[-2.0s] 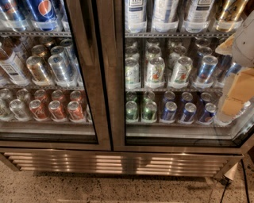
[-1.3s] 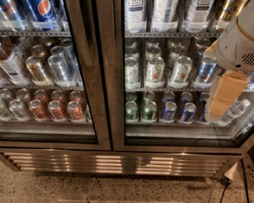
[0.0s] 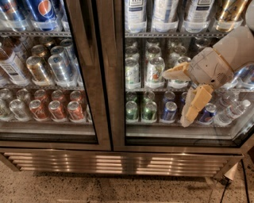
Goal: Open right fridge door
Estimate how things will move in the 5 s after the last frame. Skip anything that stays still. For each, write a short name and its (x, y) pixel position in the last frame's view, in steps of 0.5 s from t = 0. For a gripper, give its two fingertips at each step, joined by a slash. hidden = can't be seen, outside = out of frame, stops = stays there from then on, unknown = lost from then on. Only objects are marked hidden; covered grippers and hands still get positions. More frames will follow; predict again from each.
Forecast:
robot gripper: (163, 75)/(184, 126) (164, 74)/(184, 124) (170, 84)/(191, 140) (174, 94)/(197, 155) (169, 94)/(198, 154) (164, 93)/(197, 150) (166, 90)/(194, 149) (172, 87)/(190, 150) (173, 86)/(187, 149) (170, 70)/(188, 144) (169, 57)/(189, 142)

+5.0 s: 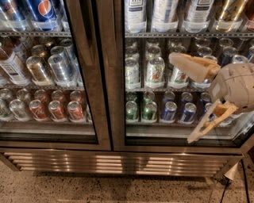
steel-framed glass fridge door: (179, 74) (179, 74) (179, 74) (179, 74) (179, 74) (182, 77) (190, 87) (190, 85) (189, 84) (192, 83) (199, 86)
robot gripper: (169, 57)/(189, 142) (174, 56)/(180, 137) (172, 59)/(181, 134) (171, 62)/(182, 132) (169, 62)/(181, 132) (169, 56)/(182, 129) (166, 61)/(183, 130) (159, 54)/(173, 123) (152, 47)/(164, 117) (149, 41)/(156, 111) (154, 40)/(152, 105)

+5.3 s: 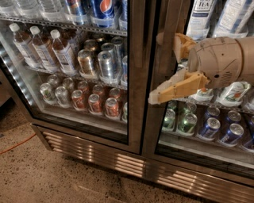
steel-framed glass fridge door: (204, 87) (205, 88) (205, 89) (203, 89) (200, 86) (196, 83) (186, 79) (167, 77) (161, 77) stops
robot gripper: (157, 38)/(150, 101) (152, 42)/(144, 81) (150, 43)/(143, 69) (146, 48)/(143, 65) (141, 57)/(142, 65) (141, 64)/(141, 69) (140, 75)/(140, 79) (140, 74)/(139, 78) (140, 84)/(140, 88) (137, 111)/(137, 115) (135, 143)/(134, 147)

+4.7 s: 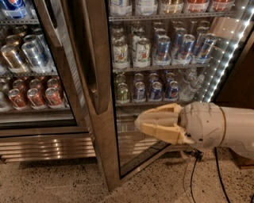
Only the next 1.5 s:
steel-framed glass fridge door: (161, 77) (162, 78) (156, 79) (189, 78)
robot gripper: (136, 121)/(136, 124) (134, 154)/(133, 158) (134, 167)/(133, 170) (134, 167)/(133, 171)

